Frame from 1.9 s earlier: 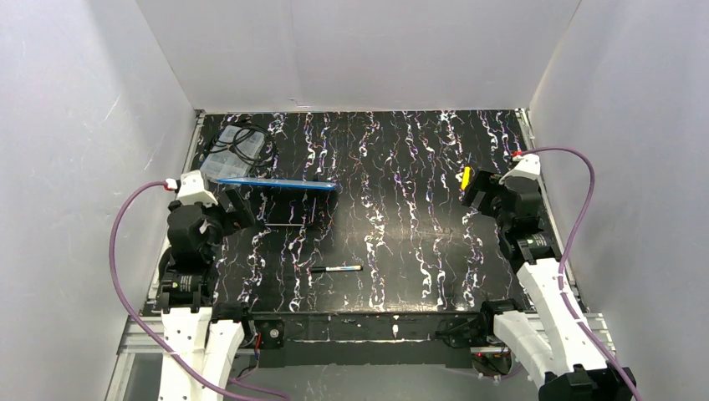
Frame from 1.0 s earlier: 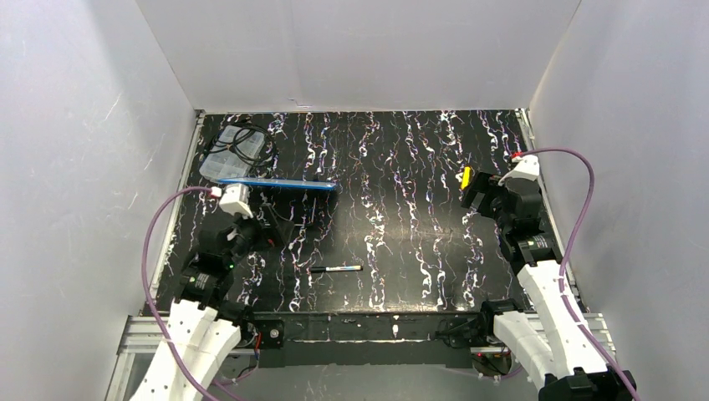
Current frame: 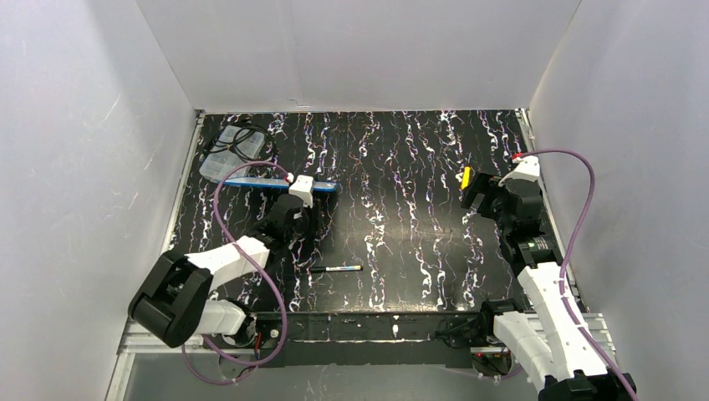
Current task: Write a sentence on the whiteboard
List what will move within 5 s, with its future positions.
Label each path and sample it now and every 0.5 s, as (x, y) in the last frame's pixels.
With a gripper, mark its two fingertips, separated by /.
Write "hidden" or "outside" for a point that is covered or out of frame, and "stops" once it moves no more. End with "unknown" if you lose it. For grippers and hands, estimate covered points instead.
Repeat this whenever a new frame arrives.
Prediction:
blue-framed whiteboard: (277, 185) (279, 186) (277, 185) (277, 185) (277, 185) (276, 189) (276, 197) (280, 202) (280, 202) (282, 203) (288, 199)
robot's left gripper: (310, 215)/(320, 217) (308, 215)/(320, 218) (300, 211)/(319, 212) (262, 179)/(291, 175) (236, 174)/(270, 169) (236, 185)/(269, 176) (240, 208)/(268, 192) (254, 218)/(276, 199) (261, 212)/(279, 195) (266, 207)/(279, 196) (275, 193)/(279, 190)
robot's right gripper: (466, 188)/(498, 195) (466, 188)/(498, 195) (439, 189)/(467, 188) (354, 214)/(371, 189) (316, 206)/(327, 179) (308, 200)/(311, 192) (307, 218)/(311, 212) (299, 240)/(309, 224) (297, 243)/(313, 220) (316, 227)/(339, 204) (349, 213)/(376, 193)

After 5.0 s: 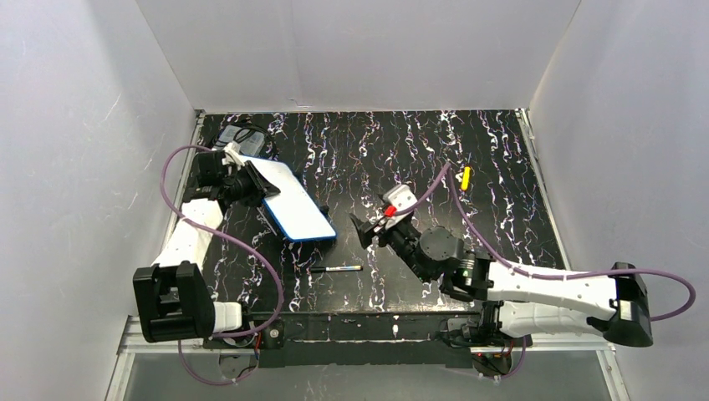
blue-framed whiteboard: (288, 199) (307, 196) (312, 192) (312, 184) (314, 182) (316, 182) (316, 182) (316, 182) (316, 182) (314, 182) (322, 191)
robot's left gripper: (275, 193)/(279, 190) (301, 187)/(303, 186) (311, 181)/(313, 181) (304, 171)/(306, 171) (304, 168)/(306, 167) (308, 166)/(310, 165) (298, 171)/(316, 164) (276, 160)/(305, 153) (235, 154)/(269, 147) (234, 156)/(268, 149) (233, 160)/(266, 152)
robot's right gripper: (350, 213)/(377, 193) (373, 212)/(401, 194) (381, 220)/(409, 202) (383, 223)/(411, 204) (392, 220)/(421, 203) (376, 236)/(403, 213) (362, 227)/(378, 202) (340, 224)/(348, 200) (340, 231)/(345, 211) (340, 225)/(342, 218) (342, 236)/(343, 233)

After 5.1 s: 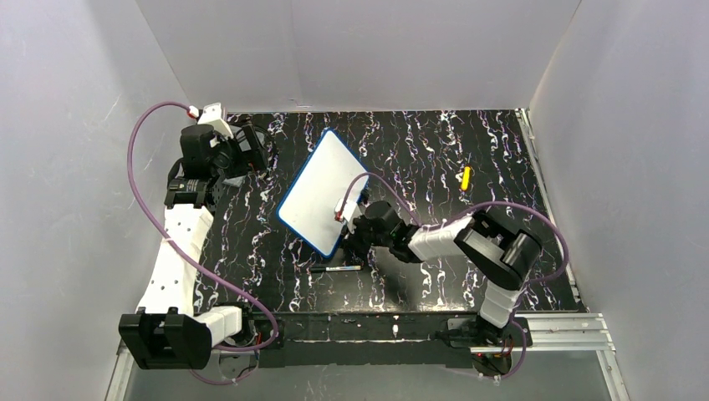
blue-framed whiteboard: (323, 193) (343, 192) (363, 183) stops
white marker pen: (338, 268) (338, 268) (338, 268) (338, 268) (338, 268) (338, 268) (340, 267) (349, 271) (359, 296) (364, 307) (361, 293)
black marker cap: (318, 269) (318, 269) (318, 269) (318, 269) (318, 269) (318, 269) (321, 262) (330, 263) (339, 289) (341, 304) (338, 294)
robot's left gripper: (233, 160)/(266, 152) (229, 160)/(262, 150) (230, 159)/(263, 149) (239, 167)/(270, 159) (264, 192)/(291, 189) (279, 211)/(303, 215) (286, 213)/(308, 219) (310, 225)/(327, 242) (334, 261)/(341, 292) (341, 296)/(342, 308) (340, 296)/(340, 299)
robot's right gripper: (343, 238)/(344, 236) (345, 239)/(348, 238) (347, 229)/(354, 227) (348, 233)/(366, 228) (352, 265)/(364, 249) (347, 276)/(354, 261) (347, 268)/(347, 267) (358, 271)/(358, 271) (373, 300)/(373, 300) (373, 308)/(373, 308) (369, 293)/(372, 283)

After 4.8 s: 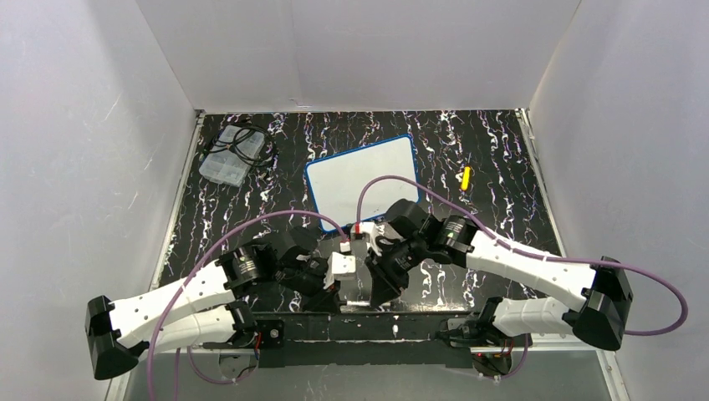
white marker pen: (362, 304) (358, 272) (358, 271) (358, 271) (366, 264) (383, 253) (402, 236) (408, 231) (410, 231) (399, 216) (375, 198)
black marker cap: (339, 302) (336, 276) (336, 276) (337, 276) (335, 276) (330, 270) hidden hidden (327, 265) stops
robot's left gripper: (341, 307)/(341, 310) (341, 281)/(342, 285) (343, 282)/(343, 285) (343, 282)/(343, 285) (344, 278)/(344, 281) (335, 279)/(336, 282) (319, 260)/(321, 261) (313, 259)/(316, 259) (305, 259)/(323, 259) (294, 211)/(317, 209) (302, 173)/(316, 172)
robot's right gripper: (370, 305)/(372, 299) (366, 277)/(367, 264) (364, 271)/(365, 264) (363, 269)/(363, 267) (368, 264)/(368, 262) (390, 251)/(390, 250) (408, 231)/(410, 229) (411, 231)/(413, 230) (413, 231)/(414, 230) (406, 219)/(408, 218) (374, 197)/(376, 196)

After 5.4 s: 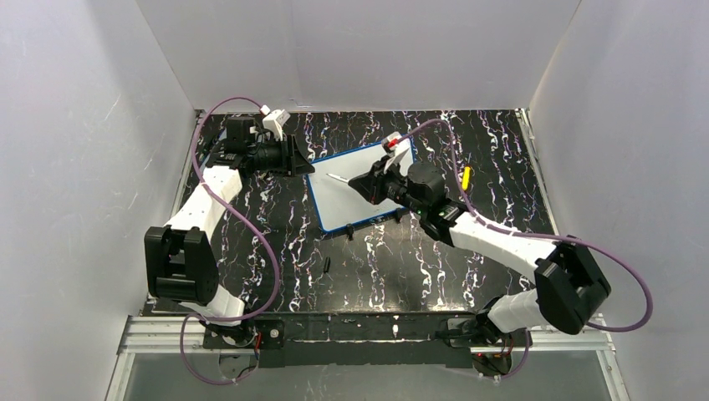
white marker pen: (348, 182) (340, 182) (338, 185) (337, 189) (337, 191) (336, 185) (336, 182) (337, 183) (336, 189) stops
robot's right gripper: (350, 181)/(352, 179) (339, 180)/(340, 178) (337, 177)/(338, 176) (336, 179)/(338, 178) (338, 189)/(340, 187) (335, 181)/(337, 180) (336, 180)/(338, 178) (339, 179)/(341, 178) (342, 184)/(344, 183) (337, 193)/(339, 192) (341, 190)/(343, 189)

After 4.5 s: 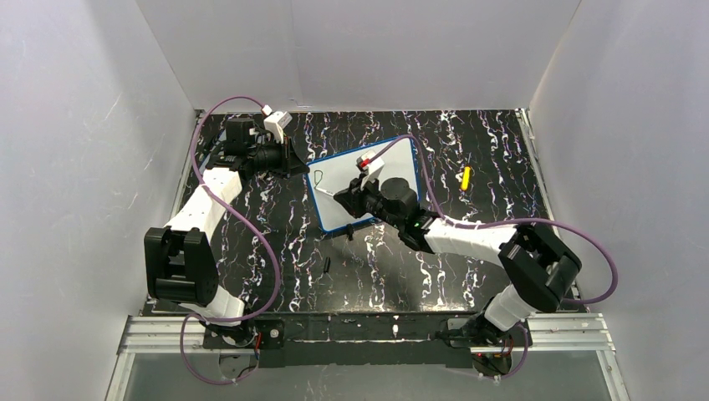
white marker pen: (336, 196) (340, 192) (343, 188) (344, 189) (345, 191) stops
robot's right gripper: (336, 194)/(338, 192) (341, 189)/(343, 187) (344, 186)/(346, 185) (344, 186)/(346, 185) (348, 190)/(350, 189) stops

